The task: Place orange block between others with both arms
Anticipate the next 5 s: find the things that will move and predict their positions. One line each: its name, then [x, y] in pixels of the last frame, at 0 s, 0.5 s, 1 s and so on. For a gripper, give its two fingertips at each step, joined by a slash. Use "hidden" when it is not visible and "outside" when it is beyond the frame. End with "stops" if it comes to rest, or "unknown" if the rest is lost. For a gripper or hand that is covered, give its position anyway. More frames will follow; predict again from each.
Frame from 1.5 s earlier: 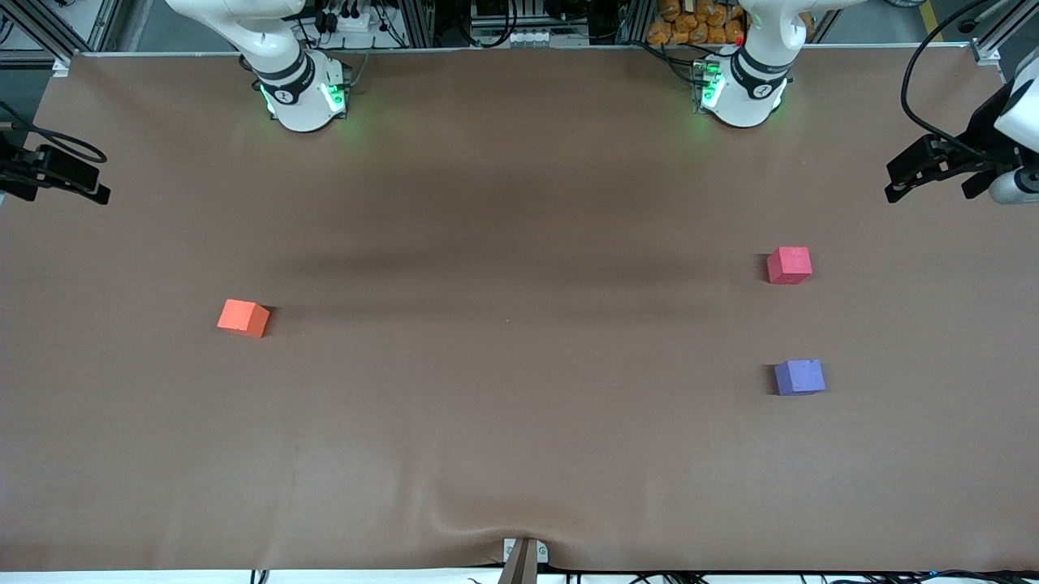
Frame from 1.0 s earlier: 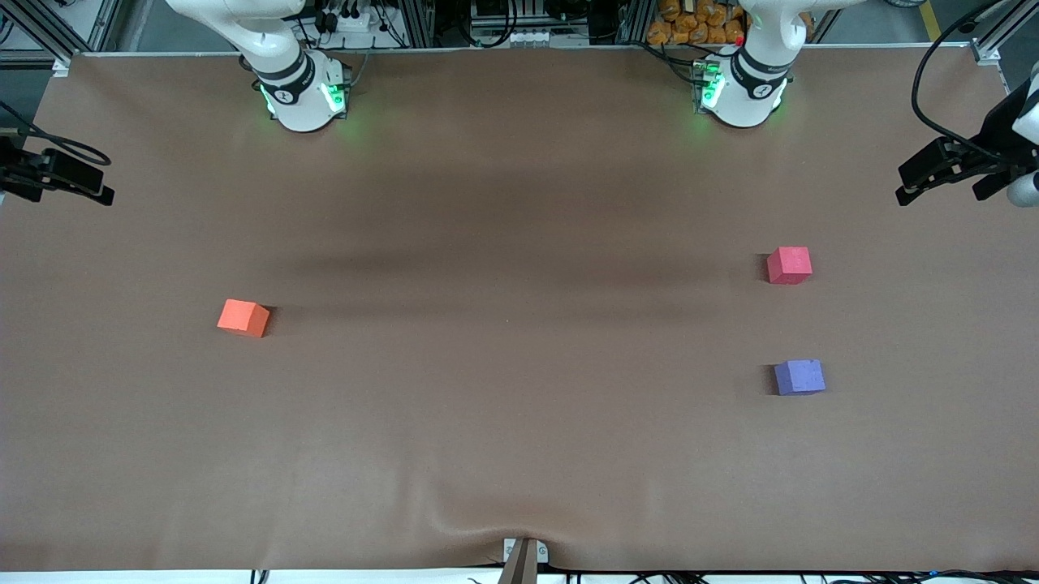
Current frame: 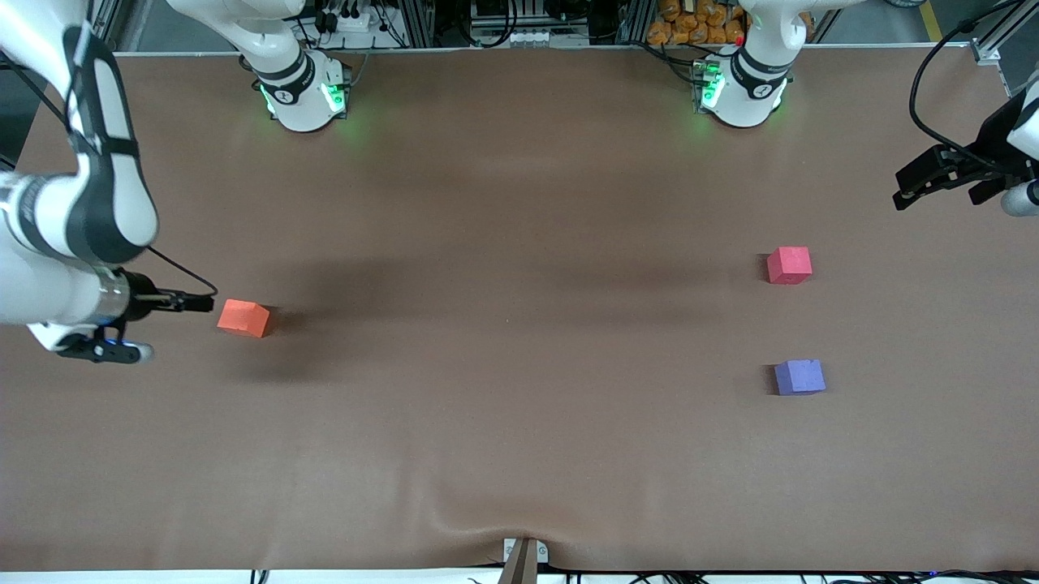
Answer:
orange block: [244, 318] [244, 318] [245, 318] [249, 318] [257, 319] [311, 321] [401, 323] [478, 322] [505, 322] stops
robot's left gripper: [898, 205]/[968, 199] [898, 205]/[968, 199] [898, 205]/[968, 199] [895, 209]/[964, 202] [892, 213]/[960, 207] [889, 218]/[957, 212] [890, 218]/[958, 212] [888, 219]/[955, 213] [888, 220]/[955, 214] [888, 220]/[955, 214] [874, 230]/[940, 225]
robot's right gripper: [159, 299]/[207, 304] [195, 314]/[238, 318] [212, 312]/[253, 318] [222, 310]/[259, 316] [231, 311]/[257, 314] [304, 315]/[330, 312] [384, 314]/[411, 309] [472, 309]/[499, 306] [490, 313]/[516, 312] [491, 314]/[520, 312] [488, 315]/[532, 312]

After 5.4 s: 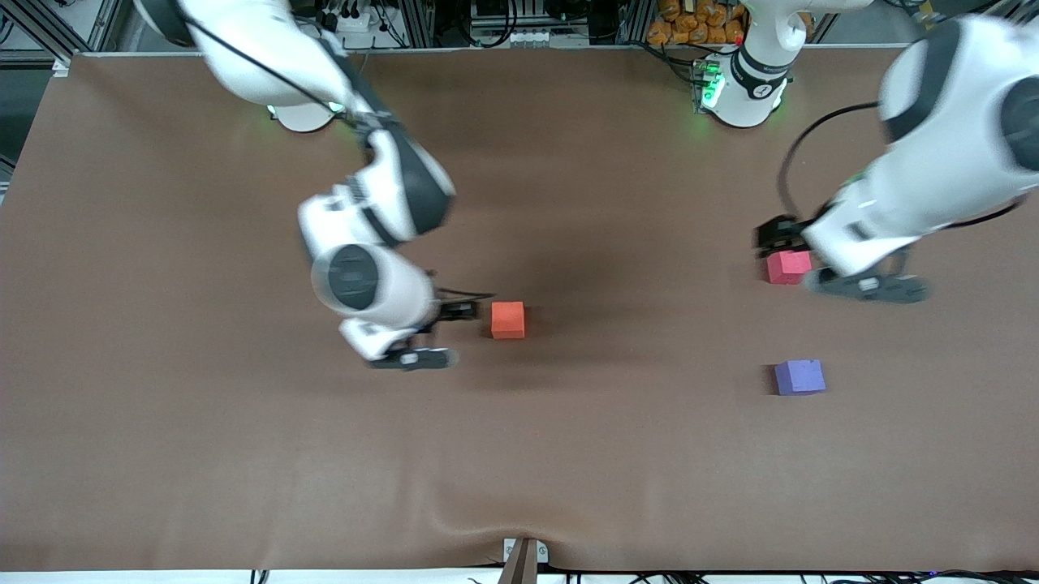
orange block: [508, 320] [508, 320] [508, 320] [508, 320] [508, 320] [508, 320] [508, 320] [515, 321] [558, 333] [646, 323] [771, 334]
robot's left gripper: [761, 254]/[821, 261] [607, 281]/[660, 286] [523, 318]/[571, 317] [488, 317]/[532, 314] [485, 323]/[528, 320] [482, 318]/[525, 317] [486, 318]/[525, 319] [493, 320]/[519, 321] [537, 336]/[565, 334] [634, 319]/[665, 313] [765, 333]/[795, 329]
robot's right gripper: [415, 316]/[465, 316] [290, 303]/[343, 303] [156, 262]/[214, 258] [57, 210]/[125, 210] [49, 206]/[115, 207] stops

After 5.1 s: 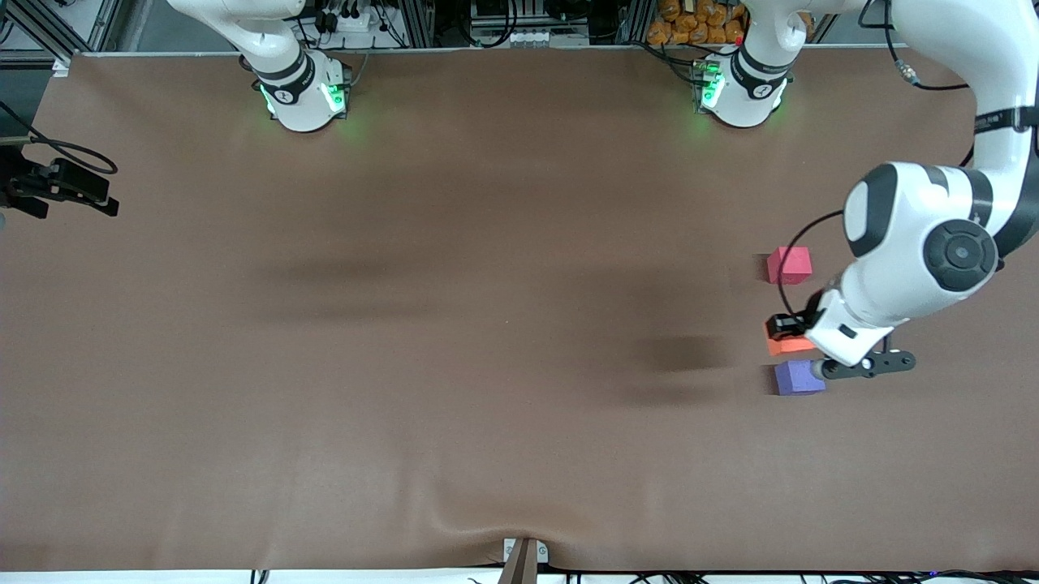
orange block: [789, 336] [804, 333] [795, 323] [800, 317] [797, 321] stops
robot's left gripper: [775, 336]/[805, 332] [791, 334]/[819, 333] [784, 321]/[810, 322] [789, 315]/[814, 316] [786, 320]/[812, 321] [783, 322]/[808, 322] [778, 321]/[803, 322] [782, 322]/[807, 322] [782, 323]/[807, 323] [780, 330]/[824, 332] [837, 324]/[888, 324]

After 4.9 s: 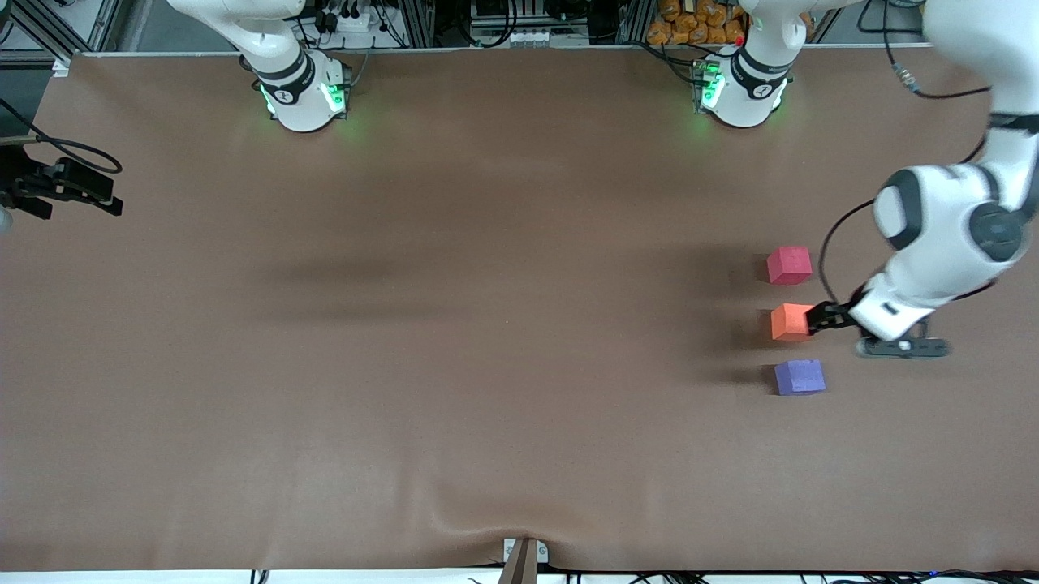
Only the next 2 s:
robot's left gripper: [810, 333]/[858, 334] [908, 286]/[970, 284] [920, 240]/[988, 240] [904, 206]/[973, 208] [906, 196]/[975, 197]

